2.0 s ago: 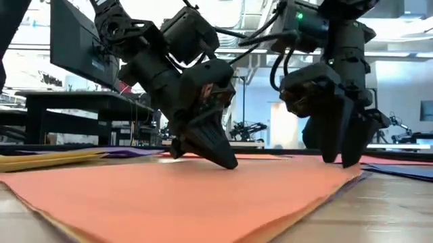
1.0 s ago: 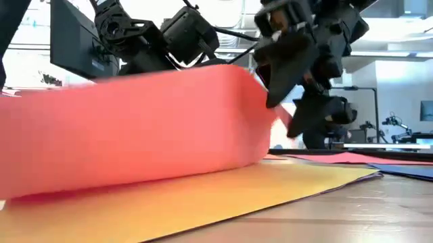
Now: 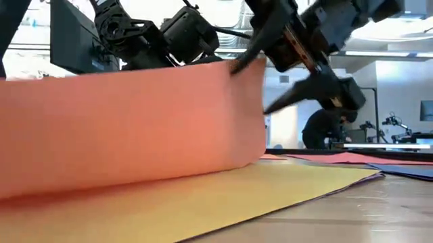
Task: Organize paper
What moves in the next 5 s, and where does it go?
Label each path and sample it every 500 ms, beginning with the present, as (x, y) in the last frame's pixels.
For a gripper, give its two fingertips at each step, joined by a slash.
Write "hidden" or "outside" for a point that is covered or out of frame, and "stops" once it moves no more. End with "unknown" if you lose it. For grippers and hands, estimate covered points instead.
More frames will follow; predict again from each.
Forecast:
orange paper sheet: (135, 128) (141, 127) (149, 138) (155, 144) (137, 171) (191, 150) (206, 133) (217, 139) (219, 143) (218, 147) (217, 151)
left gripper: (227, 165)/(223, 163) (222, 164)/(218, 163) (216, 163)/(212, 162) (211, 162)/(207, 161) (208, 125)/(203, 124) (171, 88)/(168, 87) (156, 68)/(153, 66) (155, 64)/(152, 63) (152, 66)/(148, 65) (148, 69)/(145, 68) (144, 72)/(141, 70)
right gripper: (231, 74)/(263, 113) (227, 67)/(259, 108) (223, 46)/(251, 94) (250, 95)/(280, 127) (267, 115)/(278, 121) (246, 94)/(250, 93) (256, 107)/(258, 105) (245, 123)/(248, 121) (248, 126)/(253, 127) (257, 127)/(263, 132) (266, 127)/(274, 136)

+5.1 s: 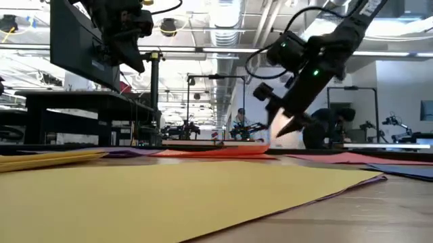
yellow paper sheet: (159, 196) (159, 196) (159, 196) (162, 197) (167, 199) (175, 196) (193, 187) (206, 183) (206, 188) (206, 189) (199, 181)
purple paper sheet: (161, 197) (161, 197) (161, 197) (164, 198) (169, 200) (178, 198) (197, 190) (211, 187) (210, 191) (209, 192) (205, 185)
left gripper: (143, 72)/(140, 71) (147, 70)/(144, 68) (165, 96)/(161, 95) (189, 136)/(183, 135) (211, 172)/(205, 172) (215, 172)/(210, 172) stops
right gripper: (267, 127)/(276, 137) (270, 69)/(277, 80) (307, 123)/(313, 128) (323, 156)/(331, 161) (313, 158)/(324, 167) (311, 154)/(321, 160) (312, 140)/(319, 144) (309, 135)/(316, 138) (293, 140)/(302, 142) (281, 134)/(293, 136) (286, 90)/(301, 96)

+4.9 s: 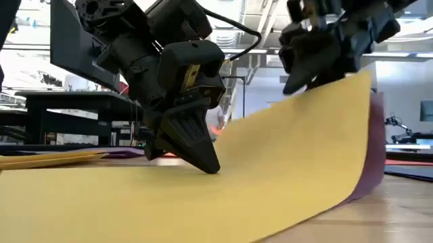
yellow paper sheet: (206, 177) (168, 199) (168, 199) (168, 199) (174, 195) (189, 185) (193, 168) (187, 137) (169, 102) (110, 57) (51, 12)
purple paper sheet: (213, 181) (170, 200) (170, 200) (170, 200) (176, 198) (181, 195) (175, 197) (169, 196) (164, 196) stops
right gripper: (285, 94)/(302, 97) (290, 75)/(296, 95) (297, 138)/(307, 146) (286, 157)/(298, 167) (285, 149)/(295, 155) (275, 131)/(286, 134) (269, 94)/(281, 97) (264, 42)/(272, 43) (247, 0)/(252, 0) (179, 0)/(183, 0) (112, 0)/(115, 0)

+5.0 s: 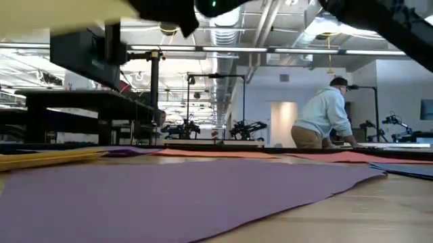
yellow paper sheet: (51, 12) (51, 42) (51, 72) (50, 95) (49, 93) (48, 92) (47, 95) (47, 99) (49, 109) (45, 134) (40, 159)
right gripper: (112, 0)/(115, 0) (90, 26)/(93, 25) (68, 51)/(72, 49) (49, 71)/(53, 69) (41, 70)/(45, 68) (34, 69)/(38, 67) (36, 72)/(40, 72) (41, 77)/(44, 79) (58, 80)/(64, 95) (50, 93)/(72, 109) (47, 75)/(70, 87)

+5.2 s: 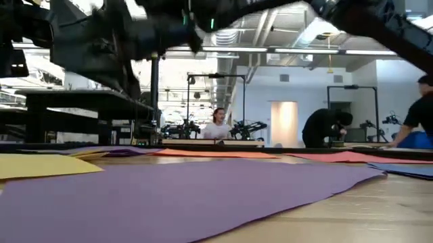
yellow paper sheet: (39, 165) (39, 165) (39, 165) (39, 165) (38, 164) (35, 161) (35, 158) (33, 159) stops
purple paper sheet: (164, 196) (164, 196) (190, 185) (216, 175) (216, 175) (215, 174) (217, 171) stops
right gripper: (53, 57)/(71, 70) (130, 161)/(143, 163) (109, 126)/(119, 127) (71, 81)/(79, 84) (58, 137)/(66, 140) (62, 167)/(70, 170) (90, 157)/(95, 160) (75, 153)/(83, 157) (42, 167)/(50, 170) (21, 168)/(25, 171) (0, 169)/(0, 171)

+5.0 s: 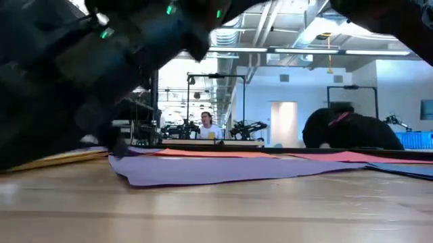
purple paper sheet: (220, 170) (220, 170) (220, 170) (220, 170) (220, 170) (232, 159) (252, 140) (253, 145) (215, 128) (198, 107) (189, 91)
left gripper: outside outside (53, 81)/(46, 80) (92, 104)/(85, 102) (143, 132)/(137, 130) (173, 146)/(166, 149) (195, 157)/(186, 165) (159, 151)/(152, 151) (160, 78)/(154, 77) (164, 63)/(154, 62) (166, 65)/(152, 64)
right gripper: (0, 169)/(0, 171) (28, 148)/(29, 150) (168, 52)/(171, 51) (255, 58)/(260, 58) (291, 126)/(300, 132) (290, 136)/(299, 142) (271, 109)/(276, 111) (279, 122)/(283, 120) (259, 93)/(263, 91) (238, 67)/(243, 64) (223, 49)/(227, 47)

